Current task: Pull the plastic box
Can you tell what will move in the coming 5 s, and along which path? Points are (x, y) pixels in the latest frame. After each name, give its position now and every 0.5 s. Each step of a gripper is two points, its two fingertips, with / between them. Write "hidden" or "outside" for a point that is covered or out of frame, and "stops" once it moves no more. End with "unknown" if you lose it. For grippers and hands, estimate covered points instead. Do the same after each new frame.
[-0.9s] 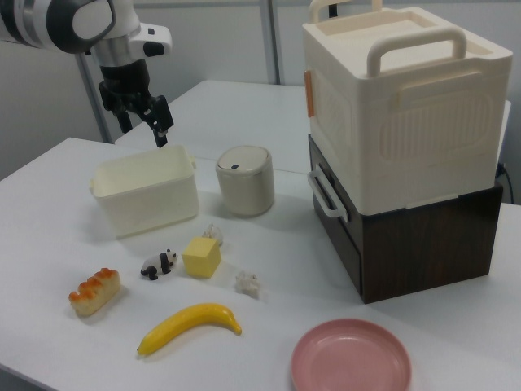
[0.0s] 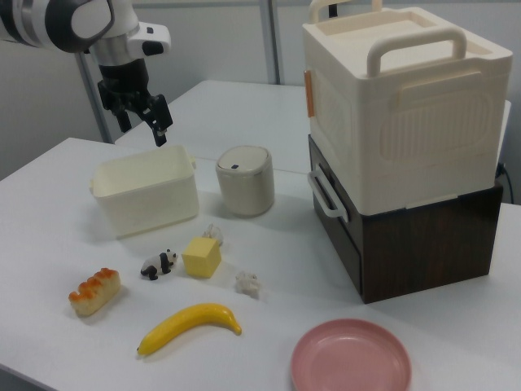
white plastic box: (147, 191) (147, 191) (147, 191) (147, 191) (147, 191) (147, 193) (147, 198) (150, 204) (154, 209) stops
gripper: (161, 144)/(129, 131) (160, 141)/(123, 137) (153, 139)/(116, 149) (150, 151)/(115, 160) (152, 161)/(118, 172) (156, 188)/(122, 198) (159, 205)/(124, 215) (166, 209)/(128, 220) (168, 209)/(131, 219) (166, 167)/(130, 171) (169, 145)/(138, 138)

